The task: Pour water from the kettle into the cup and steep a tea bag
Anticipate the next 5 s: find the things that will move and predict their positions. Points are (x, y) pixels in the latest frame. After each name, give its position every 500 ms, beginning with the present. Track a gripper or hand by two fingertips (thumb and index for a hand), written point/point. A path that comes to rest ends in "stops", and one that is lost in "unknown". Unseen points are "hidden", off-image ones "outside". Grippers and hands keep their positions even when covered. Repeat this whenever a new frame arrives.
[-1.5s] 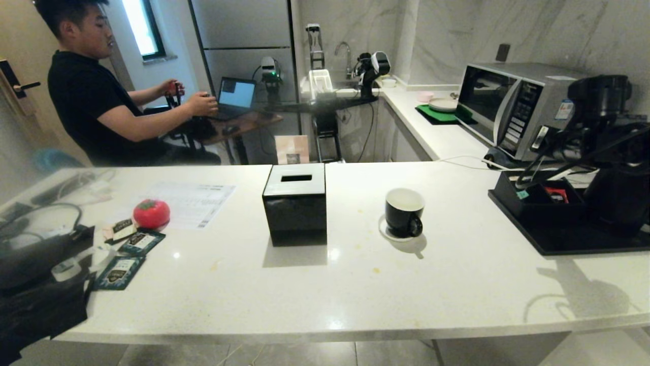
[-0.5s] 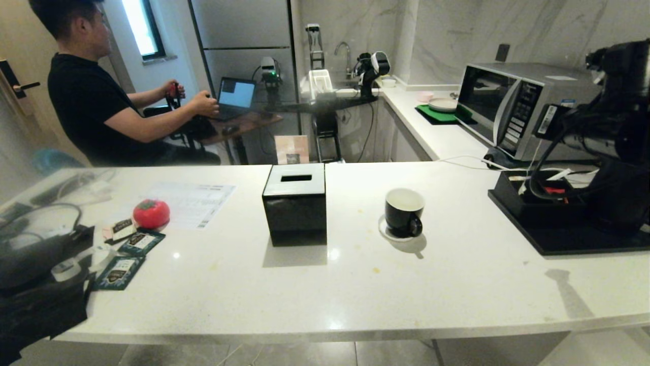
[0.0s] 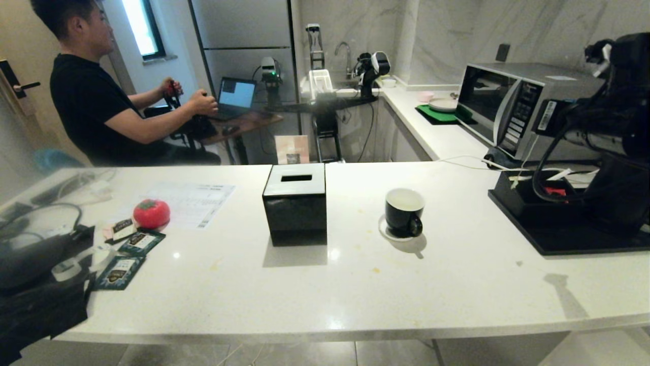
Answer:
tea bag with green tag: (527, 141) (513, 124) (500, 106) (484, 90) (466, 87) (448, 84) (438, 84) (427, 83) stops
robot's left gripper: outside outside outside outside outside outside outside outside outside outside (19, 307)/(22, 308)
robot's right gripper: (549, 119)/(551, 119) (541, 113)/(543, 114) (519, 100)/(521, 101) (494, 95)/(496, 95) (473, 91)/(475, 91) (456, 86)/(458, 86) (445, 83)/(447, 83) (435, 85)/(437, 85) stops

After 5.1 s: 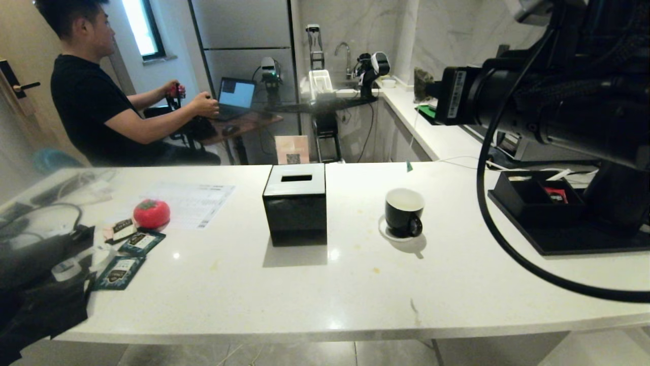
tea bag with green tag: (422, 84) (424, 75) (424, 67) (416, 64) (411, 64) (409, 66) (407, 67) (401, 67) stops
hand on the left: (176, 87)/(184, 87) (176, 88)/(184, 88) (176, 88)/(185, 88) (174, 88)/(182, 87) (162, 80)/(169, 78) (143, 67)/(148, 62) (157, 61)/(164, 57) (166, 76)/(174, 76) (171, 83)/(179, 83) (176, 89)/(184, 89) (175, 89)/(183, 89)
hand on the right: (209, 95)/(217, 101) (209, 94)/(217, 101) (209, 93)/(217, 100) (206, 93)/(213, 99) (189, 84)/(197, 89) (159, 67)/(169, 71) (179, 56)/(190, 61) (197, 84)/(205, 89) (202, 91)/(210, 96) (206, 95)/(213, 101) (207, 94)/(214, 100)
robot's left gripper: (26, 292)/(28, 292) (116, 204)/(117, 204) (197, 173)/(198, 174) (256, 155)/(257, 155) (301, 155)/(302, 155) (322, 161)/(332, 162) (327, 157)/(361, 166) (331, 158)/(377, 170) (342, 163)/(392, 178) (342, 158)/(395, 175) (341, 157)/(392, 173)
robot's right gripper: (431, 87)/(433, 87) (432, 82)/(434, 82) (433, 66)/(434, 66) (425, 64)/(427, 64) (418, 66)/(420, 67) (418, 68)/(420, 68) (414, 69)/(416, 69) (410, 68)/(412, 68) (405, 70)/(407, 70) stops

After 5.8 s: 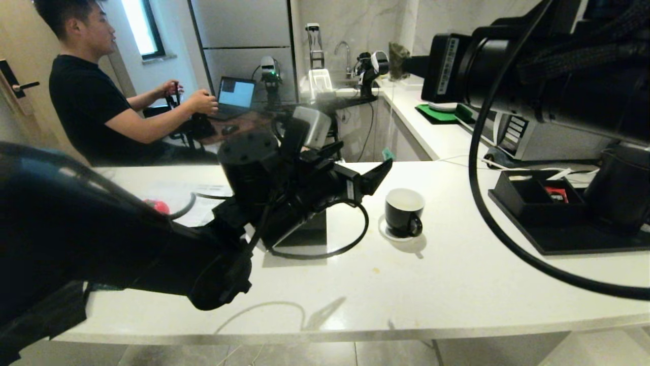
tea bag with green tag: (398, 61) (397, 59) (396, 61) (395, 65) (394, 66) (394, 66) (394, 66) (394, 66) (394, 67) (398, 77) (401, 90)
hand on the left: (175, 87)/(183, 87) (175, 89)/(183, 89) (175, 89)/(183, 89) (175, 88)/(183, 87) (175, 88)/(183, 88) (158, 81)/(166, 79) (144, 69)/(151, 64) (150, 70)/(157, 67) (162, 77)/(172, 77) (172, 86)/(180, 86) (174, 88)/(183, 88)
hand on the right: (207, 93)/(216, 99) (207, 93)/(216, 99) (207, 94)/(216, 100) (204, 91)/(216, 99) (204, 94)/(214, 100) (181, 85)/(192, 90) (163, 67)/(174, 71) (173, 68)/(183, 72) (191, 78)/(200, 81) (200, 88)/(208, 93) (204, 93)/(212, 98)
robot's left gripper: (341, 147)/(392, 160) (342, 146)/(393, 159) (349, 145)/(400, 159) (359, 150)/(413, 165) (357, 151)/(411, 165) (358, 147)/(412, 161) (370, 151)/(399, 159) (383, 155)/(384, 155) stops
robot's right gripper: (408, 63)/(410, 63) (410, 60)/(411, 60) (405, 62)/(407, 62) (404, 66)/(406, 66) (404, 67)/(406, 67) (403, 67)/(405, 67) (403, 67)/(405, 67) (403, 68)/(405, 68) (404, 68)/(406, 68) (407, 73)/(408, 73) (403, 92)/(405, 92)

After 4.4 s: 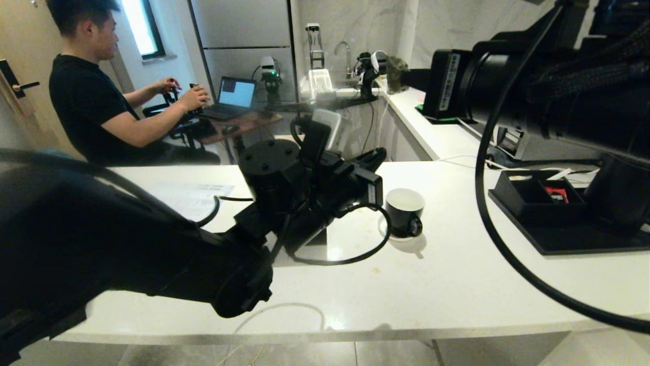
tea bag with green tag: (397, 74) (401, 87) (407, 103) (415, 125) (414, 139) (413, 162) (414, 186) (387, 219) (348, 237) (383, 224) (347, 236)
hand on the left: (172, 85)/(180, 85) (174, 88)/(182, 88) (176, 89)/(184, 89) (173, 92)/(182, 92) (167, 104)/(174, 104) (166, 106)/(174, 105) (166, 117)/(173, 117) (166, 117)/(173, 117) outside outside outside
hand on the right: (199, 87)/(207, 91) (203, 92)/(211, 97) (206, 96)/(215, 101) (208, 96)/(216, 100) (195, 84)/(204, 86) (179, 99)/(186, 104) (179, 106)/(186, 112) (180, 109)/(187, 114) (168, 119)/(174, 125) (150, 130)/(155, 136) (152, 126)/(158, 133)
robot's right gripper: (406, 75)/(408, 75) (403, 89)/(405, 89) (418, 103)/(419, 103) (423, 126)/(424, 126) (421, 143)/(423, 142) (418, 145)/(428, 144) (407, 142)/(444, 138) (417, 134)/(468, 130) (458, 126)/(521, 124) (502, 118)/(542, 117) (541, 120)/(543, 120)

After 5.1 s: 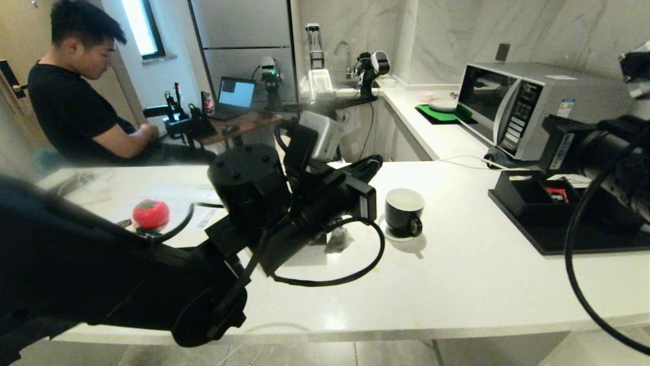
tea bag with green tag: (338, 239) (374, 219) (387, 218) (393, 225) (380, 245) (368, 257) (373, 254) (368, 250) (361, 226) (371, 216) (388, 213)
hand on the left: outside (140, 127)/(146, 131) (144, 128)/(151, 132) (140, 115)/(149, 118) (128, 90)/(137, 91) (120, 76)/(128, 76) outside (105, 62)/(113, 58) outside outside (147, 80)/(153, 80)
hand on the right: (152, 125)/(158, 132) (175, 136)/(183, 137) (177, 136)/(186, 137) (166, 123)/(173, 126) (143, 98)/(151, 103) (133, 90)/(140, 95) (139, 106)/(145, 111) (123, 81)/(122, 77) (126, 71)/(129, 66) (115, 58)/(118, 52) (97, 41)/(98, 33)
robot's left gripper: (379, 160)/(380, 160) (378, 164)/(380, 165) (381, 169)/(382, 169) (382, 172)/(383, 173) (383, 174)/(384, 174) (382, 171)/(384, 171) (382, 169)/(384, 170) (381, 166)/(383, 167) (374, 170)/(375, 171) (375, 151)/(377, 151) (377, 131)/(378, 131)
robot's right gripper: (546, 123)/(548, 123) (612, 151)/(614, 151) outside outside outside outside outside stops

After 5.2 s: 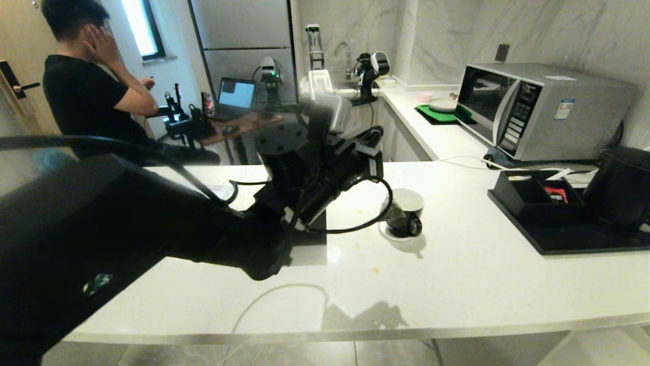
tea bag with green tag: (394, 212) (379, 179) (407, 195) (426, 205) (409, 181) (421, 196) (431, 201) (420, 196) (419, 201) (414, 203) (410, 204)
hand on the left: (147, 80)/(153, 80) outside outside outside outside outside outside (179, 87)/(187, 84) (188, 102)/(197, 102) stops
hand on the right: (89, 35)/(90, 25) (103, 45)/(107, 29) (119, 49)/(125, 37) (130, 54)/(136, 46) (139, 72)/(144, 67) (140, 77)/(145, 72) (162, 79)/(167, 76) (191, 89)/(198, 89) (212, 109)/(221, 111) (219, 116)/(227, 118) (219, 116)/(227, 118)
robot's left gripper: (379, 130)/(381, 130) (392, 123)/(393, 123) (412, 129)/(414, 129) (421, 140)/(422, 141) (429, 130)/(430, 130) (429, 137)/(430, 137) (427, 139)/(428, 139) (427, 143)/(428, 143) (426, 149)/(427, 149) (424, 152)/(425, 152) (418, 156)/(419, 156)

